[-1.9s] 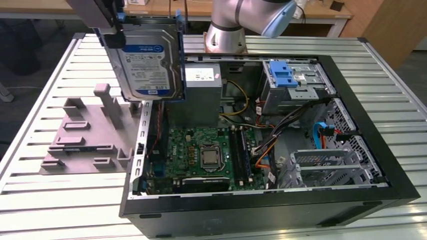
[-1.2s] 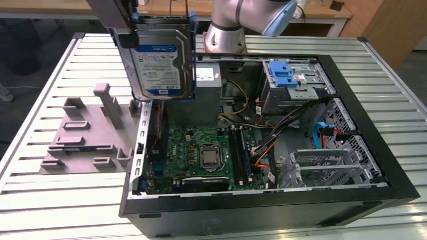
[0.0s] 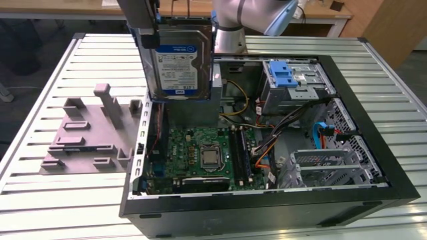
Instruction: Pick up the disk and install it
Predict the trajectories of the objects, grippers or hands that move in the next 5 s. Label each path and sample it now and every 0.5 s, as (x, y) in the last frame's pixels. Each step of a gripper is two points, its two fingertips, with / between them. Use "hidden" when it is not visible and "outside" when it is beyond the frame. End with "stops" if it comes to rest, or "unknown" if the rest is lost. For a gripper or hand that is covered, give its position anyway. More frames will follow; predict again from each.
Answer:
hard disk in blue caddy: (177, 61) (182, 61) (186, 61) (191, 61) (196, 61) (201, 61) (205, 61) (209, 61) (213, 61) (217, 61) (221, 61)
gripper: (156, 35)/(154, 46) (161, 35)/(159, 46) (166, 35)/(165, 46) (171, 35)/(170, 46) (176, 35)/(175, 46) (180, 35)/(180, 46) (185, 35)/(185, 46) (189, 35)/(189, 46) (194, 35)/(194, 46) (198, 35)/(198, 46) (202, 35)/(202, 46)

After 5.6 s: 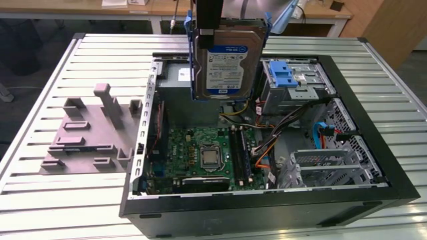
hard disk in blue caddy: (225, 61) (229, 61) (233, 61) (237, 61) (240, 61) (243, 61) (245, 61) (246, 61) (246, 61) (247, 64) (248, 66)
gripper: (206, 35)/(207, 46) (210, 35)/(211, 46) (214, 35)/(215, 46) (217, 35)/(219, 46) (221, 35)/(223, 46) (224, 35)/(226, 46) (226, 35)/(228, 46) (226, 35)/(228, 46) (226, 36)/(228, 46) (227, 38)/(228, 49) (227, 39)/(229, 51)

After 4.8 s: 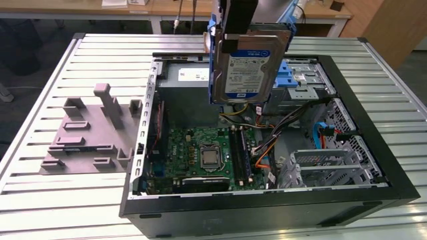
hard disk in blue caddy: (248, 65) (248, 68) (249, 71) (251, 77) (252, 82) (253, 83) (254, 85) (256, 91) (257, 96) (260, 99) (262, 103)
gripper: (227, 39)/(229, 50) (227, 41)/(229, 52) (228, 44)/(230, 56) (229, 50)/(231, 62) (230, 54)/(232, 67) (230, 55)/(232, 67) (231, 58)/(233, 71) (232, 64)/(234, 78) (233, 68)/(235, 83) (237, 70)/(239, 85) (238, 72)/(241, 87)

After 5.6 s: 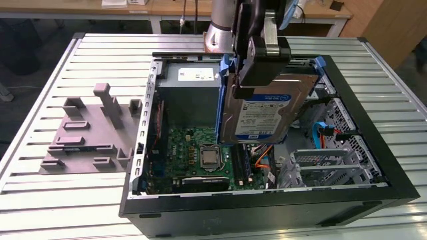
hard disk in blue caddy: (264, 107) (268, 109) (271, 112) (274, 116) (277, 118) (281, 119) (285, 120) (289, 122) (293, 124) (297, 125) (301, 125)
gripper: (240, 78)/(243, 94) (243, 79)/(246, 95) (248, 81)/(251, 97) (249, 87)/(252, 103) (250, 89)/(254, 106) (256, 89)/(259, 106) (259, 91)/(263, 108) (263, 94)/(267, 111) (269, 95)/(274, 113) (275, 96)/(280, 113) (282, 96)/(288, 113)

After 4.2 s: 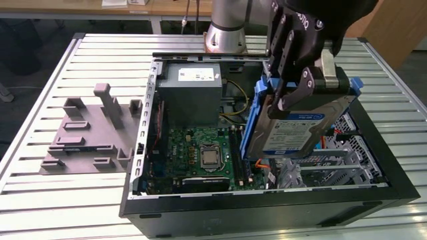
hard disk in blue caddy: (294, 125) (299, 125) (303, 125) (307, 126) (311, 126) (313, 126) (316, 127) (319, 127) (323, 127) (325, 128) (328, 128)
gripper: (272, 96)/(276, 113) (278, 96)/(283, 113) (285, 96)/(291, 113) (288, 96)/(294, 113) (289, 96)/(295, 113) (293, 96)/(299, 113) (296, 97)/(302, 114) (299, 99)/(305, 116) (304, 100)/(311, 116) (307, 100)/(313, 117) (308, 100)/(314, 117)

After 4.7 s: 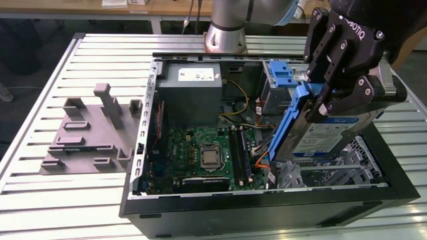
hard disk in blue caddy: (326, 128) (329, 128) (333, 128) (338, 129) (340, 129) (343, 129) (345, 129) (347, 129) (349, 129) (351, 130) (354, 130)
gripper: (307, 100)/(313, 117) (309, 100)/(316, 117) (315, 100)/(322, 117) (320, 100)/(327, 117) (321, 101)/(328, 117) (325, 101)/(333, 118) (327, 101)/(335, 118) (328, 101)/(336, 118) (332, 102)/(340, 118) (334, 103)/(342, 119) (336, 103)/(344, 120)

